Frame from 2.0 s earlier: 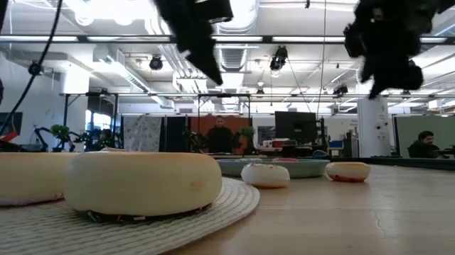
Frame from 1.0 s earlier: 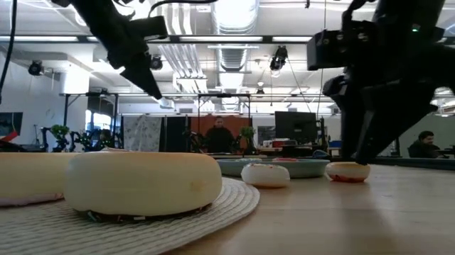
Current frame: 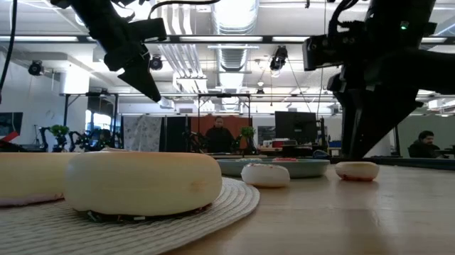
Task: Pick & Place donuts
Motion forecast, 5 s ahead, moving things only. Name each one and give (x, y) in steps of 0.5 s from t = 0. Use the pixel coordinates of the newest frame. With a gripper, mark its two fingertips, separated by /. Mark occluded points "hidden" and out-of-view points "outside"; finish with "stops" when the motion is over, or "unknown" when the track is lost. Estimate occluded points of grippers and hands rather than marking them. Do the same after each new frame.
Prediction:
small red-iced donut: (357, 171) (356, 171) (353, 171) (352, 172) (354, 162) (340, 114) (302, 82) (290, 75) (283, 65) (278, 63) (273, 70)
robot's left gripper: (159, 96)/(159, 98) (161, 95)/(161, 97) (161, 95)/(161, 97) (161, 95)/(161, 97) (161, 95)/(162, 96) (190, 72)/(193, 71) (249, 56)/(254, 59) (272, 60)/(281, 59) (273, 65)/(281, 65) (271, 67)/(279, 67) (272, 71)/(273, 71)
robot's right gripper: (356, 157)/(348, 152) (369, 169)/(360, 161) (360, 159)/(352, 153) (359, 173)/(351, 166) (356, 182)/(356, 181) (331, 105)/(332, 105) (296, 76)/(297, 77) (285, 69)/(285, 70) (284, 65)/(284, 65) (274, 63)/(274, 64) (272, 63)/(273, 65)

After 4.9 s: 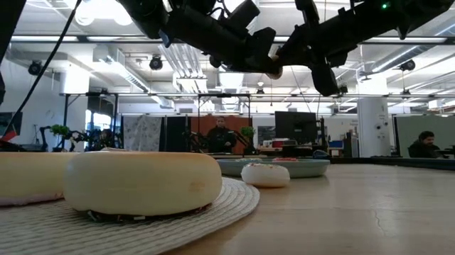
small red-iced donut: (274, 67) (268, 81) (272, 115) (296, 155) (298, 157) (300, 159) (300, 160) stops
robot's left gripper: (271, 71)/(275, 71) (268, 83)/(268, 84) (269, 117)/(269, 117) (290, 158)/(290, 158) (298, 147)/(297, 152) (284, 139)/(281, 147) (241, 118)/(235, 116) (228, 139)/(240, 127) (246, 145)/(262, 132) (251, 163)/(267, 155) (252, 181)/(263, 177)
robot's right gripper: (272, 64)/(272, 64) (279, 47)/(284, 63) (321, 34)/(328, 53) (321, 36)/(328, 54) (321, 35)/(328, 53) (321, 35)/(328, 53) (322, 36)/(330, 56) (335, 47)/(344, 68) (339, 42)/(345, 64) stops

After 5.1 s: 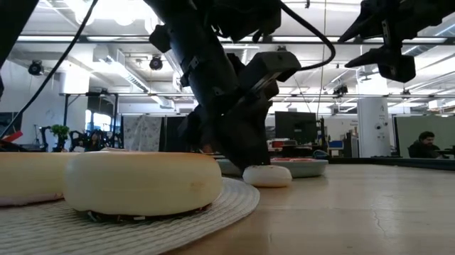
small white sprinkled donut: (267, 176) (266, 170) (264, 164) (263, 159) stops
large pink-iced donut: (30, 178) (30, 178) (30, 178) (30, 178) (30, 178) (30, 178) (30, 178) (32, 178) (56, 144) (109, 48) hidden
large chocolate sprinkled donut: (143, 186) (143, 186) (143, 186) (143, 186) (143, 186) (143, 186) (143, 186) (143, 185) (148, 182) (154, 181) (154, 181)
robot's left gripper: (259, 177)/(264, 175) (277, 130)/(277, 130) (256, 153)/(262, 152) (238, 118)/(247, 116) (149, 91)/(135, 83) (43, 94)/(9, 87) (9, 131)/outside (9, 173)/outside (27, 174)/(25, 175) outside outside
robot's right gripper: (339, 45)/(345, 66) (341, 46)/(347, 66) (341, 46)/(347, 66) (343, 51)/(350, 71) (345, 53)/(351, 73) (344, 54)/(351, 73) (344, 54)/(351, 73) (344, 57)/(351, 76) (343, 55)/(350, 73) outside/(317, 16) outside

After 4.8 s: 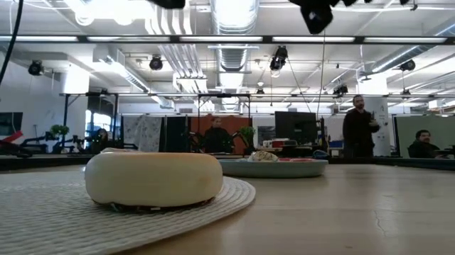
large pink-iced donut: hidden (215, 1) (216, 2) (218, 3) (220, 27) (198, 76) (172, 128) (165, 149) (166, 155) (166, 156) hidden
robot's left gripper: outside outside outside outside (220, 4)/outside (176, 24)/(182, 15) outside (133, 11)/(138, 2) (128, 21)/(132, 12) (134, 81)/(125, 76) (179, 117)/(166, 119)
robot's right gripper: outside outside outside outside outside (218, 52)/(218, 53) (175, 122)/(175, 123) (171, 139)/(176, 143) (193, 101)/(198, 107) (275, 69)/(276, 77) (336, 57)/(334, 68)

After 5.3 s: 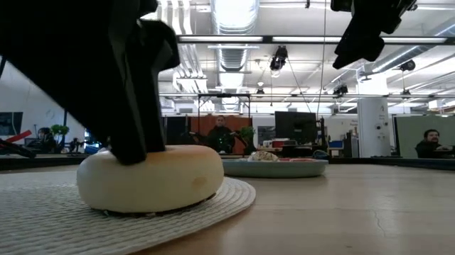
large chocolate sprinkled donut: (150, 181) (151, 179) (151, 177) (151, 176) (151, 176) (166, 117) (191, 2) (198, 2) (190, 5) (195, 7) (197, 25)
round woven placemat: (103, 210) (98, 207) (92, 204) (89, 203) stops
robot's left gripper: (153, 155)/(138, 160) (145, 143)/(133, 144) (135, 159)/(115, 163) (162, 130)/(149, 136) (148, 173)/(131, 188) (159, 154)/(159, 155) outside outside outside outside (196, 14)/(198, 5)
robot's right gripper: (337, 56)/(335, 67) (330, 62)/(329, 73) (324, 60)/(323, 71) (324, 60)/(323, 71) (324, 61)/(324, 72) (323, 52)/(319, 65) outside outside outside outside (209, 14)/(209, 15)

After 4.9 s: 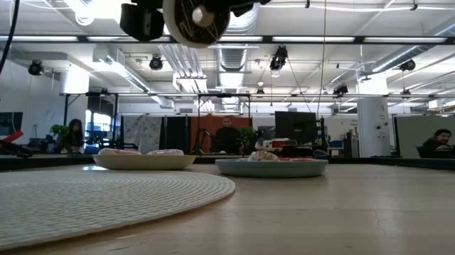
large chocolate sprinkled donut: (197, 16) (197, 65) (181, 93) (165, 120) (150, 140) (145, 139) (153, 149) (158, 150) stops
robot's left gripper: (198, 2)/outside (153, 12)/outside outside outside outside outside outside outside outside (168, 15)/(174, 9) (168, 31)/(172, 22)
robot's right gripper: (208, 5)/(206, 7) (206, 56)/(206, 58) (158, 112)/(159, 114) (154, 136)/(156, 138) (152, 132)/(159, 139) (147, 130)/(152, 136) (159, 144)/(169, 149) (162, 139)/(174, 142) (196, 90)/(201, 96) (283, 53)/(286, 60) (334, 31)/(336, 47)

